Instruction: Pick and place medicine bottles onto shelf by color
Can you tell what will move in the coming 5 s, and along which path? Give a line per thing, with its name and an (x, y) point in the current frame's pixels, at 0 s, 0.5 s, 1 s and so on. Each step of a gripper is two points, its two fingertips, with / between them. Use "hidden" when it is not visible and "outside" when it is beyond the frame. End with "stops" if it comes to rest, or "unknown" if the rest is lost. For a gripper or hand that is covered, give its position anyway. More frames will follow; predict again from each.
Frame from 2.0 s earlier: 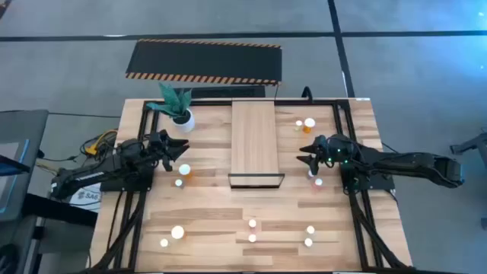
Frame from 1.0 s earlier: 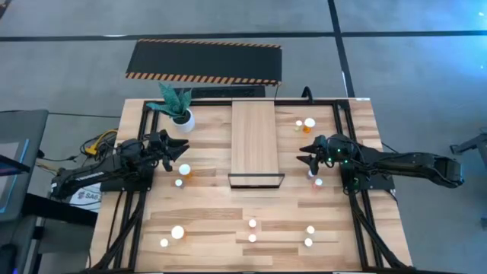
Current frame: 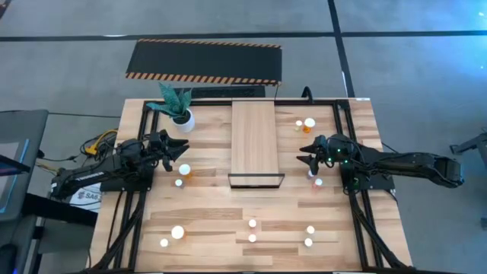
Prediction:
robot's left gripper: (188, 141)/(189, 145) (188, 141)/(189, 145) (189, 148)/(188, 152) (185, 137)/(185, 141) (183, 133)/(183, 136) (192, 133)/(194, 135) (197, 152)/(201, 152) (193, 161)/(198, 160) (188, 159)/(198, 159) (181, 160)/(198, 161) (180, 167)/(198, 169)

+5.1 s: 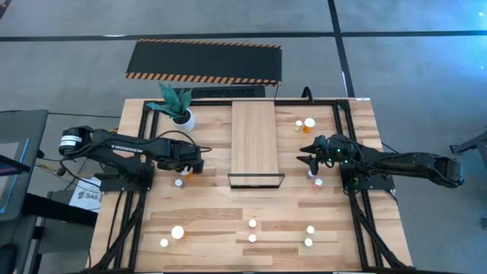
orange medicine bottle with white cap: (186, 172) (186, 172) (186, 171) (186, 171) (186, 171) (187, 171) (197, 168) (211, 161) hidden hidden hidden
robot's left gripper: (180, 167)/(197, 169) (178, 170)/(196, 172) (179, 170)/(195, 171) (181, 170)/(194, 170) (182, 170)/(193, 170) (186, 169)/(193, 170) (195, 160)/(202, 162) (210, 157)/(216, 161) (229, 140)/(235, 146) (238, 126)/(244, 131) (238, 117)/(244, 121)

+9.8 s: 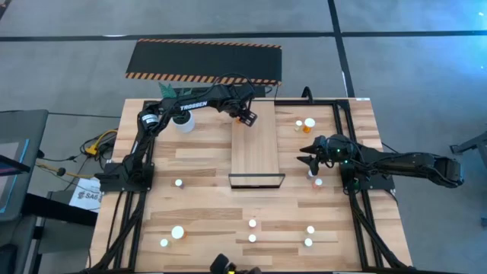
robot's left gripper: (237, 112)/(244, 116) (239, 108)/(246, 113) (238, 107)/(246, 112) (238, 107)/(246, 112) (235, 106)/(247, 113) (221, 101)/(234, 109) (194, 122)/(210, 126) (190, 132)/(206, 135) (195, 148)/(211, 152) (193, 170)/(209, 171) (177, 178)/(194, 176)

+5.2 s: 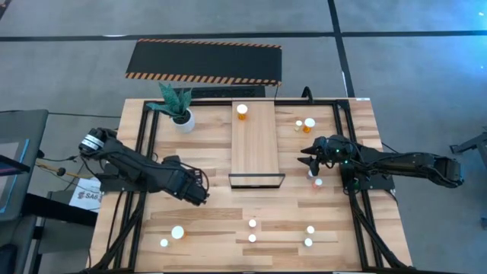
small purple bottle with white cap: hidden hidden hidden hidden hidden hidden (214, 146) (229, 139) (236, 131) stops
robot's left gripper: (170, 178)/(187, 175) (171, 185)/(186, 180) (175, 184)/(188, 181) (179, 183)/(185, 182) (181, 183)/(186, 181) (193, 158)/(198, 157) (212, 143)/(217, 143) (229, 135)/(233, 136) (236, 127)/(241, 129) stops

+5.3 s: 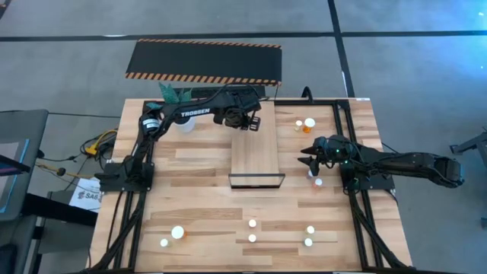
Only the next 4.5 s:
robot's left gripper: (237, 124)/(242, 125) (237, 125)/(241, 126) (237, 126)/(242, 127) (237, 127)/(242, 128) (237, 127)/(242, 127) (236, 126)/(244, 127) (234, 126)/(244, 128) (226, 128)/(236, 130) (221, 141)/(231, 144) (223, 152)/(234, 156)

